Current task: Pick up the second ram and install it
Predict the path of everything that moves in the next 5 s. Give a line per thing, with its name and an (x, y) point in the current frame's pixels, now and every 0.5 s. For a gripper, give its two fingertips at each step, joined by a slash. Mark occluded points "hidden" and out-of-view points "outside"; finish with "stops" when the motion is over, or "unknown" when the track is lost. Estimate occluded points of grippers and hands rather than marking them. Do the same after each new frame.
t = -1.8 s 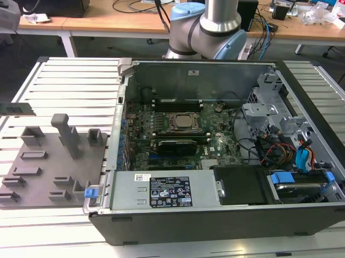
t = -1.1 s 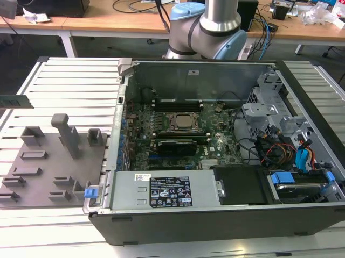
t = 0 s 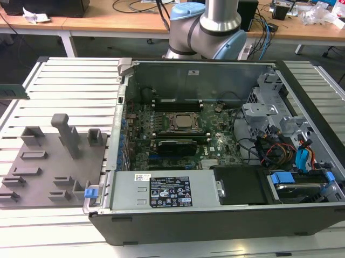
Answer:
green RAM stick: (10, 91) (10, 85) (10, 82) (9, 77) (11, 77) (12, 77) (17, 76) (22, 75) (28, 75) (41, 75) (55, 75)
black robot gripper: outside outside outside outside outside outside outside (11, 78)/(13, 75) (24, 78)/(26, 75) (39, 78)/(41, 75) (55, 78)/(56, 75)

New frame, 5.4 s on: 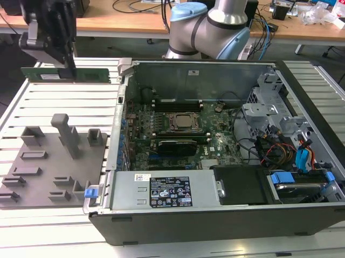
green RAM stick: (66, 75) (82, 74) (99, 74) (114, 74) (128, 75) (140, 76) (157, 78) (175, 79) (192, 82) (206, 84) (218, 87)
black robot gripper: (67, 77)/(68, 75) (82, 77)/(84, 74) (99, 77)/(100, 74) (114, 76)/(115, 74) (128, 77)/(129, 74) (141, 78)/(142, 76) (158, 80)/(159, 77) (177, 82)/(176, 79) (194, 84)/(194, 81) (209, 87)/(208, 84) (221, 89)/(220, 86)

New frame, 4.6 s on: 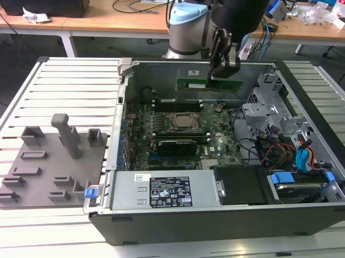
green RAM stick: (209, 85) (220, 87) (226, 89) (224, 92) (222, 95) (219, 98) (215, 101) (215, 101) (214, 101) (213, 103) (211, 108)
black robot gripper: (212, 87)/(211, 84) (223, 89)/(222, 86) (229, 92)/(228, 89) (227, 95)/(226, 92) (225, 98)/(224, 95) (222, 101)/(221, 98) (218, 103)/(217, 101) (218, 103)/(217, 101) (217, 104)/(216, 101) (216, 106)/(215, 103) (213, 110)/(212, 108)

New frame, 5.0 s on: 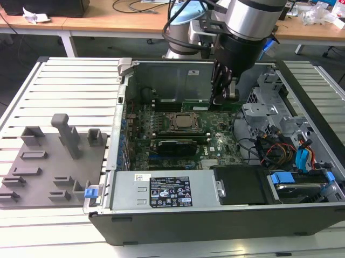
green RAM stick: (211, 108) (210, 109) (209, 110) (208, 111) (207, 112) (206, 114) (206, 115) (206, 116) (206, 117) (205, 118) (202, 118)
black robot gripper: (213, 110)/(212, 108) (213, 112)/(212, 109) (212, 113)/(210, 110) (210, 114)/(209, 111) (210, 115)/(209, 112) (209, 116)/(208, 113) (209, 117)/(208, 114) (208, 118)/(207, 115) (208, 119)/(207, 117) (208, 120)/(206, 118) (204, 120)/(203, 118)

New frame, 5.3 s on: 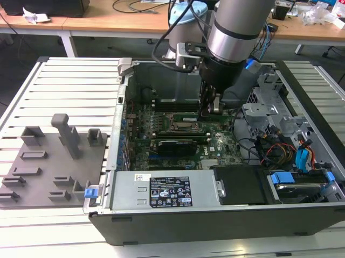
green RAM stick: (199, 118) (199, 119) (199, 120) (198, 122) (198, 124) (197, 126) (193, 130) (188, 131) (183, 131) stops
black robot gripper: (202, 120)/(201, 118) (202, 121)/(201, 118) (202, 122)/(201, 119) (201, 124)/(200, 121) (200, 126)/(199, 123) (199, 128)/(198, 125) (195, 132)/(195, 129) (190, 133)/(189, 130) (185, 133)/(185, 130) stops

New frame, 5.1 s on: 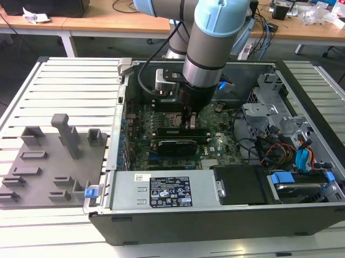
black robot gripper: (184, 133)/(184, 131) (184, 133)/(184, 131) (184, 134)/(184, 131) (184, 134)/(184, 131) (184, 134)/(184, 131) (184, 134)/(184, 131) (184, 135)/(184, 131) (185, 125)/(185, 120) (186, 121)/(186, 116) stops

